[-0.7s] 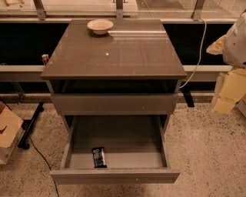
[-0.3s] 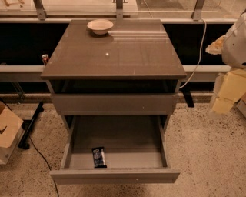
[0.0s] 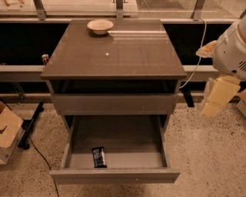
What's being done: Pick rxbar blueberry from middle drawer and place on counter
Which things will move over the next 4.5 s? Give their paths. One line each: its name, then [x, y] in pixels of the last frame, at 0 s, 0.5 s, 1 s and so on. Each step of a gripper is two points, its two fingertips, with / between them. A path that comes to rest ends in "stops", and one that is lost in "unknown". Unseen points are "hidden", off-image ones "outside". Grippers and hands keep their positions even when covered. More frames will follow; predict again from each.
robot gripper: [196, 54]/[201, 118] [173, 67]/[173, 127] [156, 78]/[154, 133] [155, 80]/[152, 134] [147, 89]/[144, 139] [137, 101]/[132, 147] [127, 114]/[121, 155] [119, 114]/[114, 154] [112, 115]/[107, 153] [107, 115]/[103, 152]

